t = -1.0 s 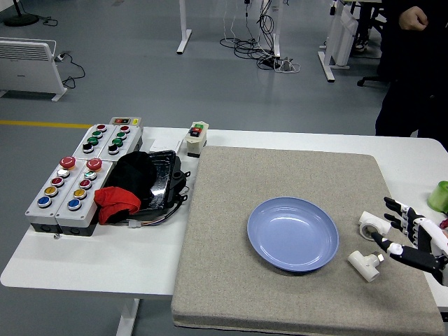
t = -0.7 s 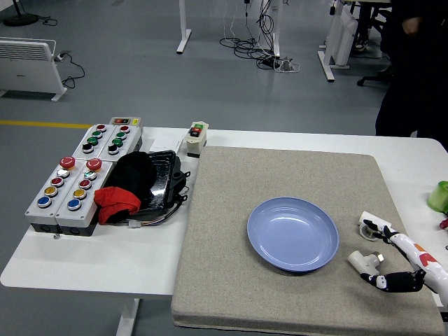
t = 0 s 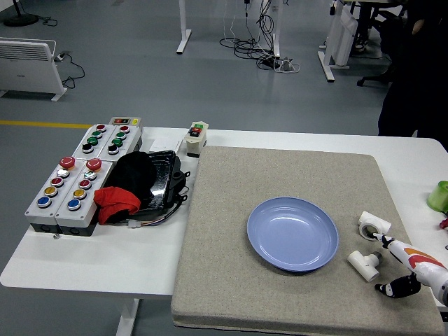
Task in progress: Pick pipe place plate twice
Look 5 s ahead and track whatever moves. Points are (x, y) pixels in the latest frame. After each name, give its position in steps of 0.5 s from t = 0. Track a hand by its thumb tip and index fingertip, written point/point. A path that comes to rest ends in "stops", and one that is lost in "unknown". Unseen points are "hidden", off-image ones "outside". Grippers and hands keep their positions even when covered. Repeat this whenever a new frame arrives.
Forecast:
white pipe tee with protruding metal end: (365, 265) (365, 265) (363, 261) (360, 251) (326, 225) (300, 230) (305, 237) stops
five-fingered robot hand: (375, 286)/(372, 234) (367, 284)/(360, 239) (362, 279)/(356, 245) (354, 268)/(354, 236) (321, 244)/(318, 209) (298, 247)/(291, 214) (312, 243)/(303, 203) (347, 231)/(344, 191) (360, 240)/(361, 204) (362, 240)/(361, 209) (361, 240)/(362, 212)
human hand on the left: (420, 27)/(414, 33) (422, 18)/(416, 24) (425, 42)/(419, 50) (407, 39)/(402, 44) (376, 91)/(374, 96) outside (366, 83)/(363, 89) (377, 89)/(375, 94) (377, 84)/(374, 88) (368, 76)/(370, 80) (383, 78)/(374, 85)
human hand on the right: outside outside outside outside outside outside outside outside (432, 126)/(443, 134) (407, 104)/(402, 106) (390, 89)/(387, 100)

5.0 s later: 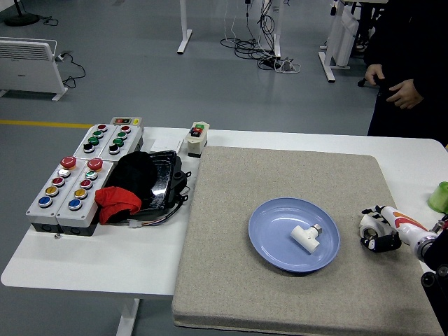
white pipe tee with wide threaded socket: (374, 227) (370, 217) (346, 206) (302, 209) (281, 220) (274, 225) (268, 225) stops
five-fingered robot hand: (361, 240)/(362, 212) (358, 230)/(358, 202) (335, 220)/(334, 190) (294, 225)/(288, 193) (275, 235)/(265, 204) (272, 238)/(260, 202) (281, 222)/(276, 179) (308, 188)/(319, 149) (355, 162)/(373, 135) (404, 163)/(410, 141) (412, 161)/(419, 141)
human hand on the left: (383, 78)/(374, 85) (354, 92)/(350, 94) (392, 114)/(387, 114) (417, 109)/(413, 111) (430, 113)/(427, 117) (432, 115)/(429, 117) (441, 117)/(435, 116) (443, 125)/(437, 124) (439, 123)/(433, 123) (393, 117)/(389, 127) (277, 189)/(292, 214)
human hand on the right: (390, 89)/(387, 100) (399, 97)/(398, 108) outside outside outside outside outside outside outside (421, 89)/(409, 99) (406, 94)/(397, 101)

